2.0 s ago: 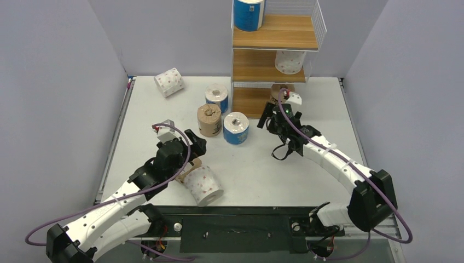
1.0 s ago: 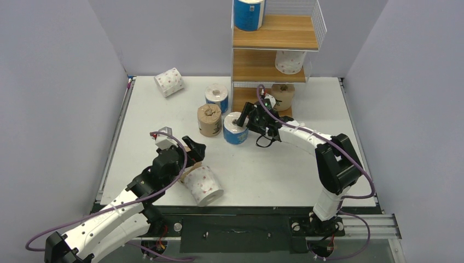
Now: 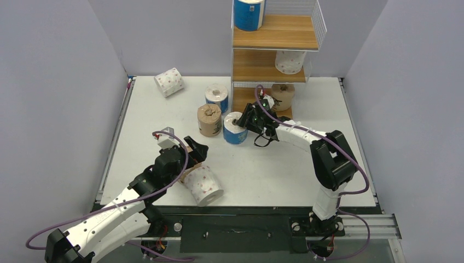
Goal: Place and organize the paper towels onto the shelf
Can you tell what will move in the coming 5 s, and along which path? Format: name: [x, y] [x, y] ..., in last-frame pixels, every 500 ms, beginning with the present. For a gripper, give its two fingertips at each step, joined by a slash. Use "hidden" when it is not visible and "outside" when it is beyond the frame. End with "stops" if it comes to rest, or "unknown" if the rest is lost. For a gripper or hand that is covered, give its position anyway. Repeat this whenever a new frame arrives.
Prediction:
blue-wrapped paper roll: [236, 128] [250, 139] [262, 151] [262, 151] [262, 151] [264, 153] [277, 115] [293, 70] [289, 53] [286, 39] [283, 34]
robot's left gripper: [189, 153]/[206, 146] [189, 153]/[206, 146] [193, 152]/[210, 146] [195, 153]/[212, 146] [195, 153]/[212, 146] [196, 150]/[213, 144] [201, 119]/[218, 113] [217, 82]/[237, 81] [229, 57]/[252, 67] [246, 47]/[267, 65] [258, 42]/[279, 62]
robot's right gripper: [238, 123]/[248, 127] [252, 133]/[262, 136] [264, 147]/[277, 150] [267, 147]/[282, 151] [266, 147]/[278, 150] [269, 149]/[278, 151] [283, 116]/[293, 120] [303, 69]/[314, 74] [300, 51]/[309, 58] [295, 38]/[303, 46] [292, 34]/[300, 42]

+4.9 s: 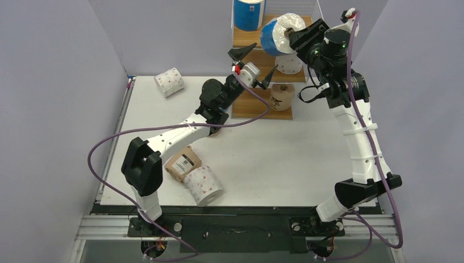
blue-wrapped paper roll: [283, 34] [282, 34] [284, 32] [285, 30] [285, 28] [285, 26] [286, 25] [286, 25] [286, 25] [286, 23] [287, 20]
robot's left gripper: [256, 44]/[277, 64] [261, 36]/[283, 55] [266, 34]/[286, 51] [268, 33]/[286, 47] [267, 31]/[286, 43] [265, 34]/[283, 43] [262, 31]/[285, 43] [221, 45]/[249, 58] [188, 108]/[210, 115] [175, 136]/[195, 139] [172, 139]/[192, 141]
robot's right gripper: [292, 34]/[300, 42] [290, 35]/[298, 43] [293, 31]/[300, 40] [293, 26]/[303, 37] [290, 18]/[303, 33] [293, 21]/[305, 36] [300, 25]/[313, 38] [305, 41]/[323, 51] [287, 46]/[309, 52] [280, 38]/[303, 43] [282, 36]/[304, 43]

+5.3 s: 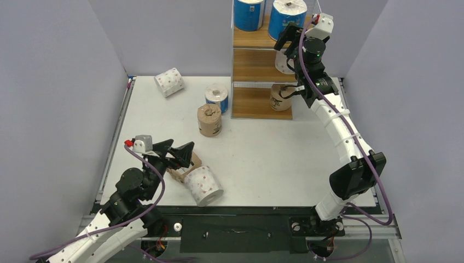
blue-wrapped paper roll: [287, 19] [287, 18] [286, 17] [286, 13] [286, 10] [285, 9] [284, 9] stops
robot's left gripper: [173, 139]/[193, 141] [176, 140]/[196, 142] [178, 140]/[197, 142] [179, 141]/[199, 143] [180, 141]/[200, 143] stops
robot's right gripper: [281, 34]/[303, 40] [289, 28]/[312, 36] [287, 32]/[307, 39] [285, 24]/[303, 31] [280, 18]/[298, 26] [275, 15]/[292, 25] [281, 13]/[298, 24] [287, 6]/[302, 18] [278, 13]/[293, 25] [276, 13]/[290, 24] [273, 12]/[287, 23]

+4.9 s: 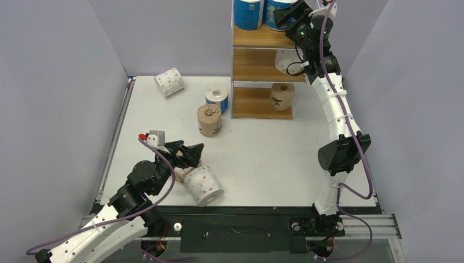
robot's left gripper: [183, 141]/[203, 143] [183, 140]/[203, 143] [183, 140]/[203, 143] [183, 140]/[202, 143] [184, 139]/[204, 136] [181, 133]/[199, 124] [187, 125]/[203, 113] [190, 128]/[209, 121] [175, 149]/[196, 142] [174, 160]/[193, 153] [177, 166]/[196, 159]
robot's right gripper: [274, 12]/[287, 23] [273, 12]/[286, 23] [278, 11]/[291, 24] [297, 12]/[311, 27] [262, 82]/[283, 89] [268, 134]/[290, 140] [269, 143]/[288, 148] [259, 153]/[278, 156] [236, 149]/[248, 155] [214, 177]/[223, 187] [210, 184]/[221, 196]

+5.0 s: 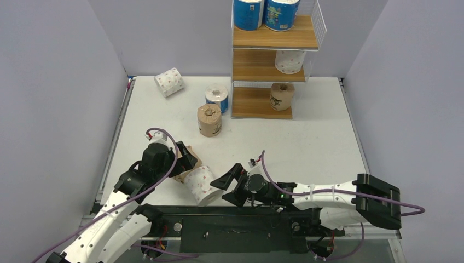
white dotted paper roll: [203, 185] [204, 183] [206, 179] [202, 181] [202, 182] [203, 180] [206, 178] [208, 177] [242, 163] [262, 156] [260, 161]
robot's left gripper: [177, 166]/[196, 159] [177, 167]/[195, 160] [177, 167]/[195, 160] [177, 167]/[195, 160] [176, 167]/[194, 160] [175, 166]/[193, 159] [176, 167]/[193, 159] [177, 166]/[194, 159] [181, 163]/[198, 155] [191, 164]/[207, 157] [198, 165]/[214, 159]
robot's right gripper: [211, 183]/[222, 196] [207, 176]/[217, 189] [216, 163]/[225, 176] [205, 176]/[216, 188] [205, 176]/[217, 189] [203, 177]/[211, 187] [202, 178]/[209, 186] [212, 177]/[216, 181] [256, 144]/[264, 145] [263, 162]/[270, 159] [260, 169]/[268, 165]

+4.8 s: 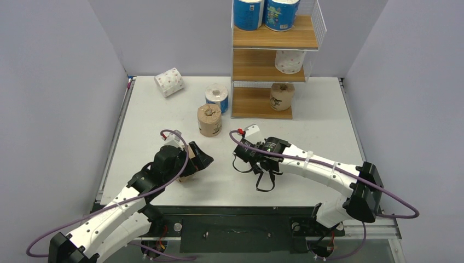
white dotted paper roll: [258, 159] [263, 166] [266, 170] [266, 170] [266, 170] [267, 169] [278, 145] [287, 121] [283, 102] [278, 86] [275, 78]
robot's left gripper: [196, 165]/[212, 159] [198, 165]/[214, 159] [203, 165]/[221, 162] [212, 163]/[231, 162] [216, 158]/[236, 159] [223, 157]/[242, 160] [222, 140]/[243, 141] [229, 112]/[251, 116] [237, 98]/[257, 109] [251, 98]/[267, 115] [256, 87]/[274, 102]
robot's right gripper: [261, 166]/[268, 162] [254, 171]/[271, 163] [274, 151]/[293, 157] [267, 157]/[284, 163] [272, 164]/[286, 168] [274, 164]/[281, 167] [280, 151]/[287, 153] [298, 120]/[304, 124] [292, 101]/[297, 105] [288, 83]/[293, 88] [284, 76]/[289, 81]

